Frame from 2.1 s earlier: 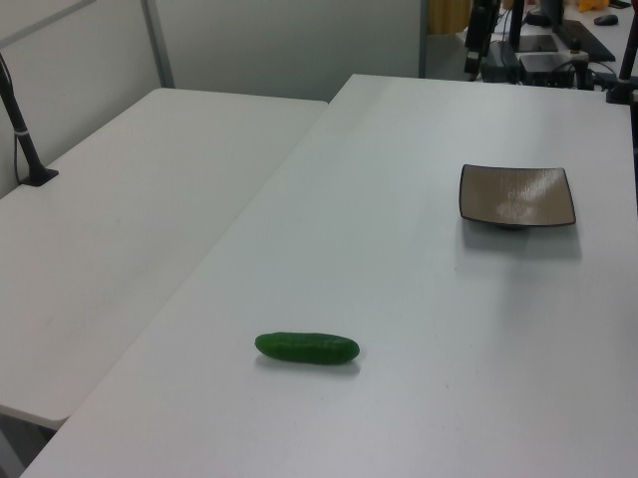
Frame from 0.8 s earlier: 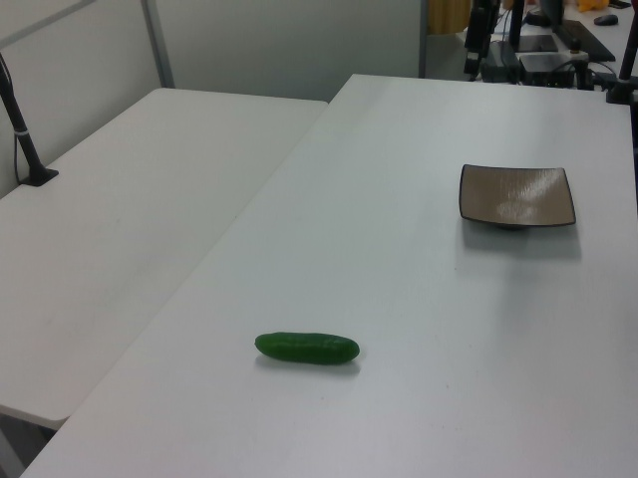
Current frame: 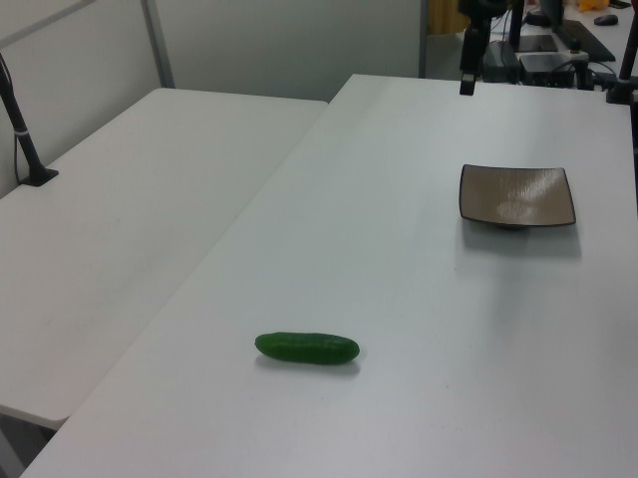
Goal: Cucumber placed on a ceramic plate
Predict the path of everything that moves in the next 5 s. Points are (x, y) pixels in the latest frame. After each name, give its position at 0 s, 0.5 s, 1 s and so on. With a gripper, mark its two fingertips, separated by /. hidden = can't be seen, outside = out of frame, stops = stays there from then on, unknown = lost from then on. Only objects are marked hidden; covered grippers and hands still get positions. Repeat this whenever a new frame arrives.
green cucumber: (307, 349) (307, 349) (307, 349) (307, 349) (307, 349) (307, 349) (307, 349) (307, 348) (307, 345) (305, 333) (311, 271)
gripper: (475, 77)/(467, 94) (446, 97)/(441, 115) (382, 139)/(371, 155) (341, 189)/(328, 211) (321, 242)/(310, 270) (312, 286)/(297, 319) (310, 313)/(298, 349) (310, 322)/(299, 359) (306, 336)/(300, 356) (302, 332)/(297, 349) (309, 265)/(303, 280)

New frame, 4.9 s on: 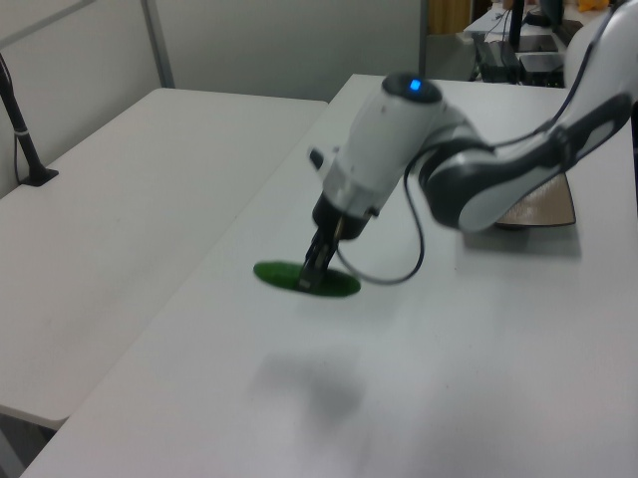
green cucumber: (307, 279) (340, 205) (399, 148) (462, 130) (502, 140) (519, 158) (519, 189) (524, 199) stops
gripper: (306, 273)/(299, 289) (339, 204)/(330, 216) (396, 144)/(391, 154) (462, 131)/(460, 141) (504, 144)/(504, 154) (516, 158)/(516, 167) (516, 189)/(516, 199) (525, 188)/(526, 204) (524, 159)/(525, 180) (520, 87)/(513, 105) (531, 45)/(522, 62)

